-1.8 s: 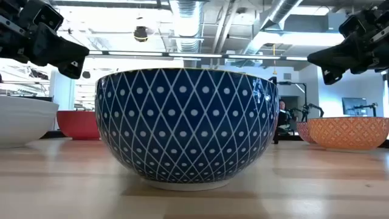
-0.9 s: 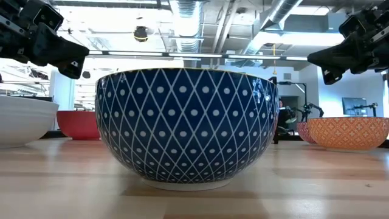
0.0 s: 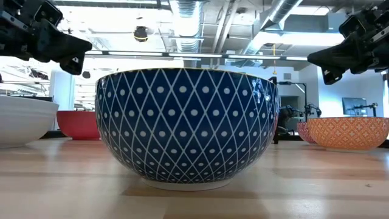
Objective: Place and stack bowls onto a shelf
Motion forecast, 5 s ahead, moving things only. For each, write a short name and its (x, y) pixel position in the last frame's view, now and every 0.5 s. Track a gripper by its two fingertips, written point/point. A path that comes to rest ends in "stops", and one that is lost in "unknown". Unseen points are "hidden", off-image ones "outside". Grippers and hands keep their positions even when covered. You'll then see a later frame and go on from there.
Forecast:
red bowl: (86, 125) (86, 125) (86, 125) (86, 125) (86, 125) (86, 125) (86, 125) (86, 125) (74, 125) (74, 99) (100, 52)
robot's left gripper: (90, 44)/(90, 44) (102, 32)/(102, 32) (105, 40)/(105, 36) (113, 26)/(113, 14) (126, 24)/(131, 16) (116, 53)/(123, 45) (87, 90)/(93, 88) (77, 118)/(79, 120) (78, 123)/(78, 123) (84, 95)/(84, 95) (90, 46)/(90, 46)
robot's right gripper: (309, 61)/(307, 63) (306, 51)/(304, 53) (297, 50)/(296, 53) (285, 45)/(287, 52) (322, 79)/(337, 81) (322, 95)/(337, 97) (316, 85)/(331, 90) (318, 84)/(332, 88) (317, 84)/(331, 88) (307, 80)/(318, 85) (299, 75)/(308, 80)

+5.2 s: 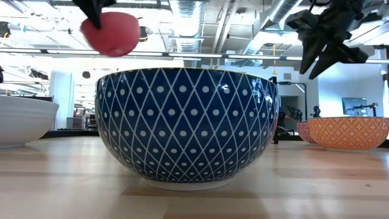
red bowl: (111, 34) (143, 51) (158, 63) (160, 73) (160, 77) (160, 77) (160, 77) (160, 77) (160, 77) hidden hidden
grey bowl: hidden hidden hidden hidden hidden hidden hidden hidden hidden (193, 84) (184, 48)
robot's left gripper: (103, 29)/(103, 29) (131, 49)/(131, 49) (147, 63)/(147, 63) (153, 71)/(153, 71) (153, 73)/(150, 73) (148, 40)/(149, 37) (147, 11)/(154, 2) (113, 4)/outside (80, 30)/(90, 23) (127, 43)/(139, 32) (148, 37)/(158, 21)
robot's right gripper: (301, 74)/(309, 79) (305, 70)/(314, 76) (306, 69)/(315, 75) (303, 68)/(313, 76) (299, 70)/(311, 78) (301, 76)/(313, 82) (275, 66)/(286, 76) (220, 87)/(231, 97) (202, 126)/(217, 135) (212, 117)/(213, 117) (210, 72)/(211, 72)

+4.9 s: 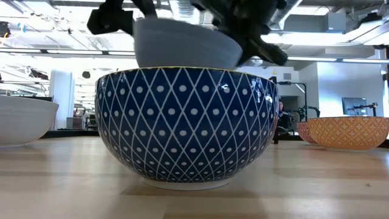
grey bowl: (187, 50) (176, 38) (167, 26) (162, 11) (167, 31) (165, 56) (163, 70) stops
robot's left gripper: (148, 38)/(158, 23) (137, 44)/(144, 34) (140, 44)/(140, 43) (142, 25)/(142, 25) (154, 32)/(154, 32) (152, 61)/(152, 61) (151, 69)/(153, 69) (144, 70)/(151, 68) (143, 68)/(149, 67) (143, 40)/(149, 38) (129, 11)/(135, 4)
robot's right gripper: (214, 80)/(214, 80) (205, 55)/(207, 56) (195, 38)/(203, 45) outside/(243, 13) (247, 5)/(260, 19) (257, 20)/(268, 30) (257, 26)/(269, 35) (258, 25)/(269, 34) (255, 24)/(267, 33) (248, 23)/(259, 35) outside/(248, 17)

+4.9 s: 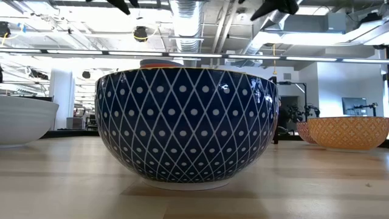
white bowl: (6, 121) (6, 121) (6, 121) (6, 121) (6, 121) (12, 117) (36, 108) (70, 86) (102, 43) (131, 16) (155, 14)
robot's left gripper: (133, 14)/(139, 8) outside outside outside outside outside outside (52, 6)/outside (92, 17)/(95, 10) (118, 20)/(118, 20) (146, 10)/(146, 10)
robot's right gripper: (239, 3)/(251, 20) outside outside/(157, 3) (86, 34)/(108, 64) (48, 70)/(70, 94) (46, 112)/(71, 130) (70, 127)/(71, 127) (133, 76)/(134, 76) (151, 36)/(153, 37) (164, 11)/(166, 13) outside

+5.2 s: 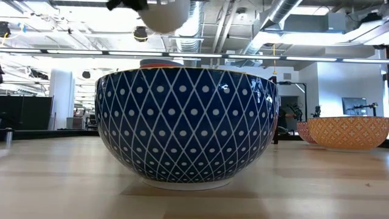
white bowl: (164, 13) (165, 57) (162, 65) stops
robot's left gripper: (152, 19)/(152, 19) (151, 56)/(151, 56) (148, 66)/(150, 65) (139, 51)/(146, 48) (139, 67)/(145, 66) (136, 40)/(142, 37) (109, 34)/(116, 31) (110, 28)/(117, 25) (113, 23)/(120, 18) (101, 15)/(104, 7) (42, 14)/(41, 2)
robot's right gripper: outside outside outside (229, 7)/(239, 13) (207, 8)/(216, 17) (178, 26)/(186, 35) (163, 41)/(171, 47) (159, 49)/(167, 54) (157, 23)/(165, 30) outside/(156, 17) outside

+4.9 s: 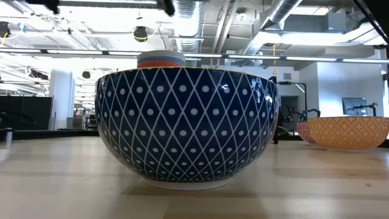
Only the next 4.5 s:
dark green bowl: hidden hidden hidden hidden hidden hidden hidden (96, 21) (123, 32) (150, 42)
robot's left gripper: (59, 10)/outside outside outside outside outside outside outside (116, 19)/(116, 19) (140, 20)/(140, 20) (146, 37)/(146, 37)
robot's right gripper: outside outside/(23, 33) outside outside outside/(34, 33) outside outside outside outside outside

